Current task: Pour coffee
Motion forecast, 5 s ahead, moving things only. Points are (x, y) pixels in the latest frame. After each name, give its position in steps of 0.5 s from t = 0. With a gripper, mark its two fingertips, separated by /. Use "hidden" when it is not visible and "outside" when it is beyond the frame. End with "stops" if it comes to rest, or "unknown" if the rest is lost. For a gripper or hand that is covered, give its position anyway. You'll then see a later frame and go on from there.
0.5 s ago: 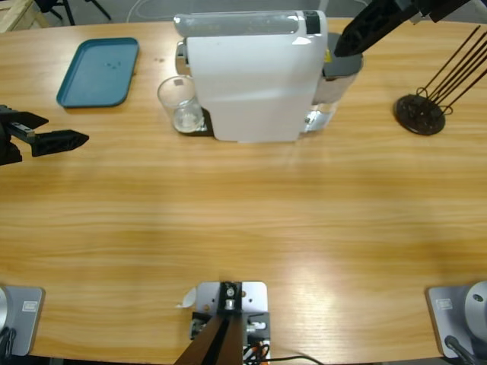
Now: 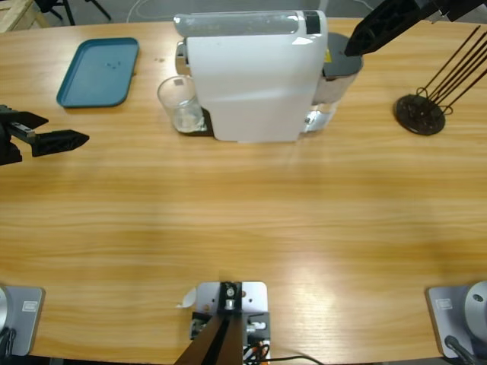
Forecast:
robot's left gripper: (29, 118)/(67, 137) (41, 118)/(75, 140) (36, 117)/(68, 142) (34, 113)/(66, 141) (33, 112)/(66, 142) (34, 113)/(66, 142) (34, 113)/(66, 143) (34, 113)/(67, 144) (59, 106)/(93, 133) (99, 78)/(129, 106) (138, 62)/(166, 88)
robot's right gripper: (366, 39)/(407, 5) (368, 42)/(409, 8) (369, 44)/(410, 9) (370, 45)/(411, 11) (371, 46)/(411, 12) (373, 46)/(411, 14) (428, 117)/(467, 78) (414, 173)/(450, 129) (404, 177)/(439, 134) (397, 179)/(432, 137) (395, 180)/(430, 138)

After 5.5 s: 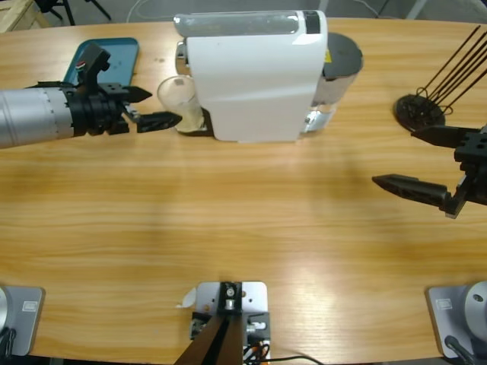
clear plastic cup: (181, 104) (181, 104) (181, 104) (180, 103) (110, 75) (75, 66) (79, 70) (83, 73) stops
robot's left gripper: (139, 93)/(167, 117) (154, 91)/(181, 114) (171, 98)/(180, 105) (172, 98)/(181, 105) (103, 74)/(115, 80) (55, 62)/(69, 62) (61, 72)/(94, 72) (59, 79)/(93, 79) (13, 40)/(54, 49) (95, 134)/(120, 173) (76, 123)/(109, 163)

